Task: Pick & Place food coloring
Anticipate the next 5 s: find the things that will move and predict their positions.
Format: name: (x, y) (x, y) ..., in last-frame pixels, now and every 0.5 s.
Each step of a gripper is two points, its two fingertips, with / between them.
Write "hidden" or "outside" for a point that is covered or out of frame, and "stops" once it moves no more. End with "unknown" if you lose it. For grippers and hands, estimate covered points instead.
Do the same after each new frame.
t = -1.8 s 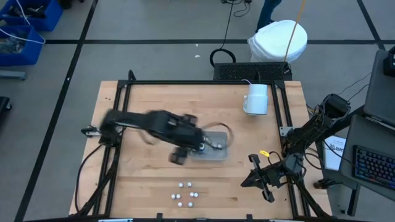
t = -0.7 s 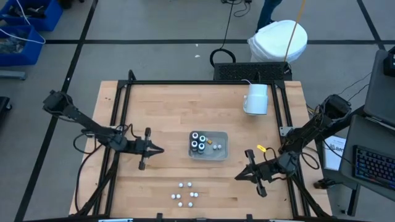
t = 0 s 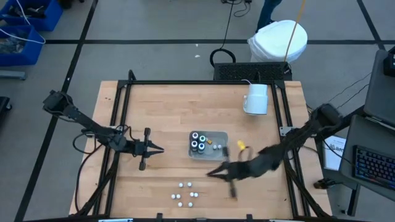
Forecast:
robot's right gripper: (207, 175)/(207, 175) (198, 217)/(198, 217) (198, 218)/(198, 218) (196, 216)/(195, 211) (196, 217)/(195, 210) (196, 217)/(195, 210) (195, 215)/(195, 209) (195, 214)/(194, 208) (193, 211)/(192, 204) (194, 205)/(194, 199) (193, 199)/(193, 193)

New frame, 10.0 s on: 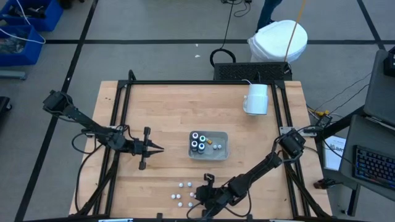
small white-capped food coloring bottle: (195, 196) (205, 167) (215, 139) (216, 141) hidden hidden hidden hidden (215, 141) stops
robot's right gripper: (195, 197)/(195, 195) (210, 155)/(210, 154) (213, 138)/(214, 136) (214, 140)/(215, 138) (214, 140)/(215, 139) (213, 139)/(214, 138) (213, 140)/(214, 138) (211, 139)/(214, 135) (199, 163)/(200, 159) (181, 196)/(181, 196) (207, 181)/(207, 181)

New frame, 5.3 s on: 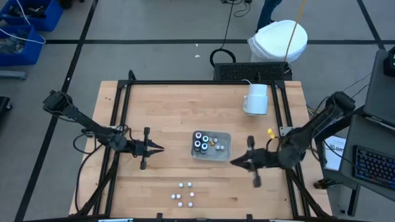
robot's left gripper: (165, 149)/(165, 151) (165, 149)/(165, 150) (165, 149)/(165, 151) (165, 149)/(165, 151) (165, 149)/(165, 150) (164, 147)/(164, 149) (165, 141)/(165, 142) (165, 139)/(165, 140) (166, 148)/(165, 149) (178, 164)/(178, 166) (181, 180)/(180, 181)
robot's right gripper: (230, 163)/(230, 163) (245, 153)/(245, 153) (244, 154)/(244, 154) (243, 154)/(243, 154) (242, 155)/(242, 155) (242, 158)/(242, 158) (247, 160)/(247, 160) (246, 161)/(246, 161) (246, 163)/(246, 163) (246, 162)/(246, 162) (244, 149)/(244, 149)

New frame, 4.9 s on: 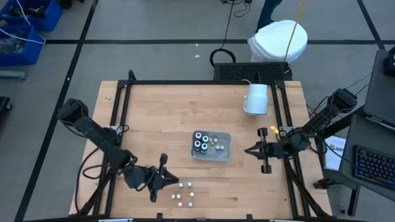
robot's left gripper: (181, 180)/(180, 182) (187, 184)/(187, 186) (186, 192)/(186, 197) (184, 181)/(185, 192) (180, 176)/(181, 186) (182, 179)/(183, 190) (181, 180)/(182, 191) (182, 179)/(183, 190) (182, 179)/(183, 189) (183, 182)/(183, 186) (179, 181)/(179, 185)

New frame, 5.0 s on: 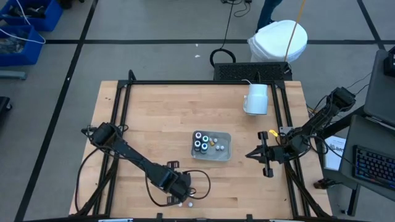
robot's left gripper: (179, 181)/(179, 185) (187, 175)/(187, 179) (187, 175)/(186, 179) (178, 158)/(177, 162) (192, 149)/(192, 153) (214, 157)/(213, 161) (228, 137)/(228, 141) (225, 134)/(225, 138) stops

